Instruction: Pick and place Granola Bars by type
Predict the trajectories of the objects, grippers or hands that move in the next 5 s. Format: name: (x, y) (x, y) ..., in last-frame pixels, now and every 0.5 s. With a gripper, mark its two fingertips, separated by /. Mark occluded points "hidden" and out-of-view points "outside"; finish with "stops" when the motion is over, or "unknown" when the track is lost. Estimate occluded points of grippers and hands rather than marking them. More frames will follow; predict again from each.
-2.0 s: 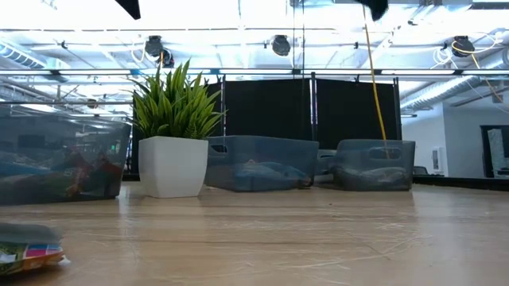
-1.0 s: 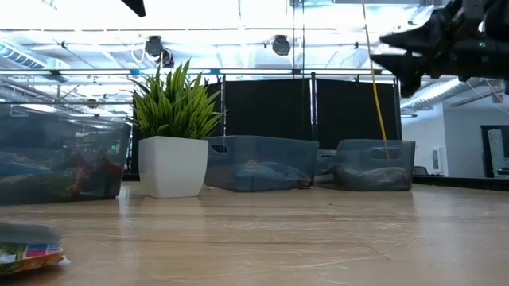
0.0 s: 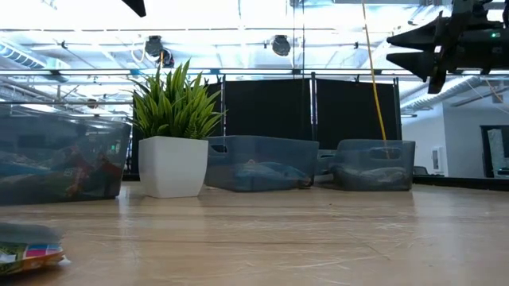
orange-wrapped granola bar: hidden hidden hidden hidden hidden hidden hidden hidden (185, 69) (210, 79) (235, 96)
robot's left gripper: (142, 17)/outside (177, 51)/(166, 47) (190, 111)/(172, 113) (198, 143)/(177, 144) (183, 167)/(159, 166) (183, 180)/(158, 181) (177, 181)/(165, 181) (178, 158)/(178, 158) (179, 84)/(179, 84) (199, 57)/(199, 57) (239, 87)/(239, 87)

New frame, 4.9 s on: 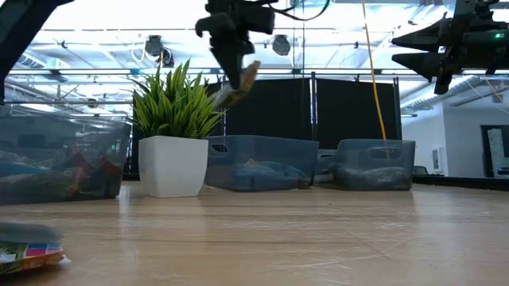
orange-wrapped granola bar: (235, 89) (237, 125) (240, 161) (241, 172) stops
robot's left gripper: (230, 84)/(230, 84) (249, 107)/(249, 107) (246, 146)/(246, 146) (243, 156)/(242, 157) (246, 128)/(246, 129) (217, 54)/(234, 41) (175, 20)/outside outside outside outside outside

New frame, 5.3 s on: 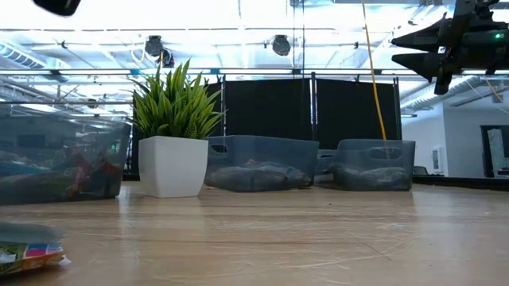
orange-wrapped granola bar: (24, 250) (21, 226) (24, 227) (69, 133) (113, 39) hidden (199, 20) (205, 30) (219, 74) (233, 115) (244, 138)
robot's left gripper: outside outside outside outside outside outside (206, 12)/(206, 11) (210, 28)/(210, 27) (204, 83)/(204, 83) (231, 115)/(230, 115) (245, 141)/(245, 141)

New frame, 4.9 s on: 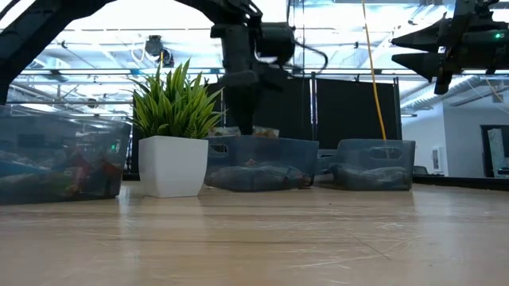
orange-wrapped granola bar: (243, 134) (247, 155) (248, 162) stops
robot's left gripper: (245, 134)/(245, 134) (251, 155)/(251, 155) (252, 156)/(253, 155) (252, 138)/(255, 132) (248, 71)/(251, 55) (243, 10)/outside (204, 7)/outside (161, 20)/outside (130, 63)/(96, 25) (113, 74)/(71, 33) (110, 71)/(70, 31)

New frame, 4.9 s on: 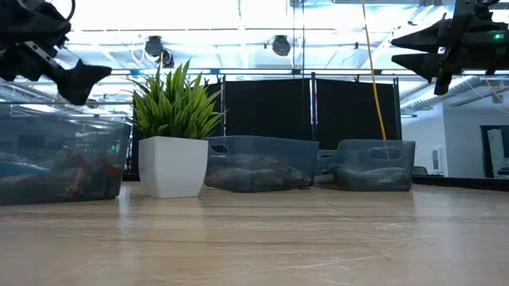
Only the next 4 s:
robot's left gripper: (107, 71)/(64, 30) (103, 64)/(54, 23) (105, 65)/(57, 27) (121, 90)/(107, 49) (129, 107)/(127, 77) (129, 106)/(128, 76) (127, 84)/(120, 58) stops

